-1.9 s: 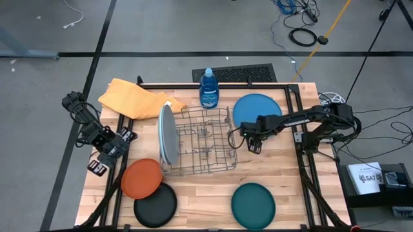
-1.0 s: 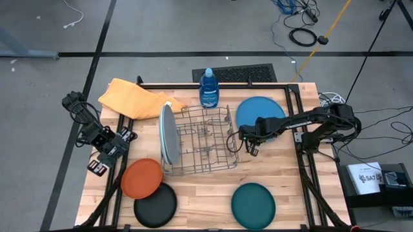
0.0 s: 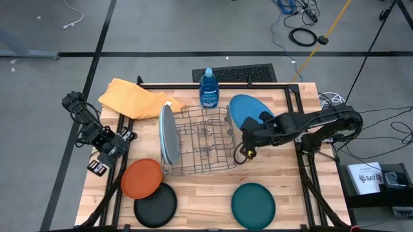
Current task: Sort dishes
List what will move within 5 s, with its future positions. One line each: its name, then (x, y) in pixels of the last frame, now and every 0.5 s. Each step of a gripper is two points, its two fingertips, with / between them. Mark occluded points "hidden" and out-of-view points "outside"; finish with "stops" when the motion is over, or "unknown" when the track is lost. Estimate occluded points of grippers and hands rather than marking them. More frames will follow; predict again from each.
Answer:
blue plate: (252, 115) (236, 95) (199, 112) (177, 128) (177, 131) (178, 133) (176, 134) stops
robot's right gripper: (246, 135)/(246, 135) (231, 123)/(231, 123) (193, 147)/(193, 147) (174, 158)/(174, 158) (179, 156)/(179, 156) (178, 155)/(178, 155) (177, 157)/(177, 156) (175, 162)/(178, 154) (192, 171)/(194, 161) (232, 192)/(235, 183) (243, 197)/(246, 190)

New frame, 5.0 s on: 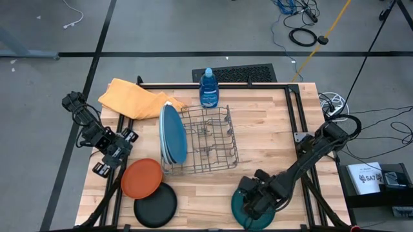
dark green plate: (253, 206) (253, 206) (253, 206) (259, 196) (265, 184) (266, 175) (259, 160) (245, 135) (204, 125) (185, 125) (187, 130)
robot's right gripper: (243, 197)/(246, 190) (231, 211)/(236, 205) (229, 209)/(234, 203) (235, 204)/(241, 199) (249, 194)/(250, 192) (248, 190)/(248, 190) (248, 175)/(248, 175) (236, 155)/(236, 155) (196, 156)/(196, 156) (179, 145)/(179, 145) (190, 146)/(190, 146)

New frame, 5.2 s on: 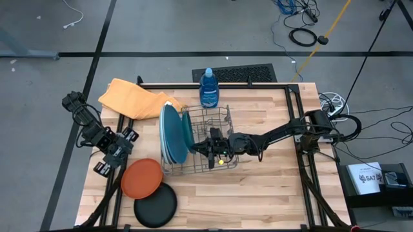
robot's left gripper: (129, 154)/(124, 161) (129, 154)/(124, 161) (129, 154)/(124, 161) (129, 154)/(124, 161) (129, 154)/(124, 161) (129, 154)/(124, 161) (130, 155)/(125, 163) (157, 166)/(153, 173) (154, 189)/(154, 195) (151, 191)/(152, 197) (148, 189)/(149, 195)
robot's right gripper: (191, 146)/(191, 146) (191, 147)/(191, 147) (189, 147)/(189, 147) (190, 148)/(190, 148) (190, 149)/(191, 147) (183, 156)/(184, 148) (175, 172)/(175, 160) (186, 181)/(185, 169) (192, 185)/(190, 175) stops

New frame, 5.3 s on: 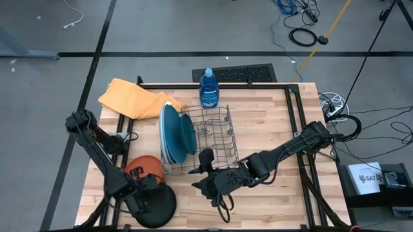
orange plate: (143, 175) (143, 173) (140, 172) (142, 176) (154, 187) (165, 191) (177, 196) (183, 188) (202, 139) (197, 133) (197, 132)
robot's left gripper: (149, 187)/(150, 193) (146, 190)/(147, 195) (139, 188)/(139, 188) (130, 195)/(130, 195) (137, 205)/(137, 205) (144, 203)/(144, 203) (157, 195)/(155, 197) (171, 185)/(163, 197) (160, 152)/(158, 167) (155, 155)/(155, 170) (146, 161)/(145, 175)
robot's right gripper: (192, 184)/(189, 173) (191, 184)/(189, 173) (191, 184)/(189, 173) (192, 184)/(189, 173) (194, 190)/(191, 178) (196, 204)/(191, 192) (197, 208)/(197, 207) (201, 203)/(201, 203) (203, 159)/(203, 159) (196, 148)/(196, 147) (196, 141)/(196, 141)

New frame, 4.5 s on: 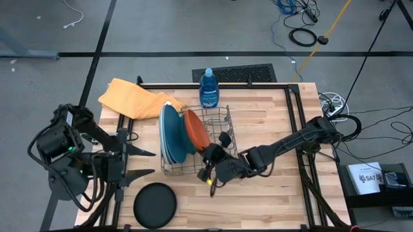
robot's left gripper: (155, 155)/(155, 170) (146, 161)/(145, 175) (145, 162)/(145, 176) (145, 161)/(145, 176) (145, 161)/(145, 175) (146, 163)/(146, 178) (146, 162)/(146, 176) (149, 165)/(150, 178) (154, 185)/(154, 197) (164, 211)/(162, 223) (161, 218)/(161, 229)
robot's right gripper: (196, 148)/(196, 147) (196, 141)/(196, 141) (193, 141)/(193, 141) (194, 142)/(195, 142) (193, 145)/(196, 141) (190, 147)/(195, 140) (190, 147)/(196, 139) (196, 141)/(202, 131) (200, 136)/(205, 126) (200, 140)/(205, 130) (201, 143)/(206, 133)

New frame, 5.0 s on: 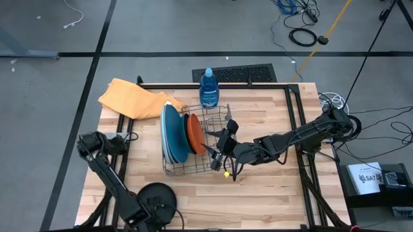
black plate: (155, 205) (159, 201) (162, 198) (168, 198) (174, 199) (179, 200) (188, 195) (196, 191) (197, 184) (198, 160) (204, 138)
robot's left gripper: (161, 218)/(161, 229) (165, 217)/(165, 227) (165, 217)/(165, 219) (162, 222)/(162, 222) (161, 226)/(161, 226) (160, 219)/(160, 219) (168, 213)/(168, 213) (176, 203)/(176, 203) (181, 195)/(179, 198) (167, 177)/(163, 185) (153, 163)/(153, 173)
robot's right gripper: (201, 143)/(206, 133) (201, 143)/(206, 133) (201, 143)/(206, 133) (201, 153)/(203, 141) (208, 195)/(202, 183) (210, 200)/(204, 187) (214, 206)/(207, 193) (214, 205)/(209, 197) (212, 201)/(212, 201) (205, 181)/(204, 180) (206, 146)/(206, 146)

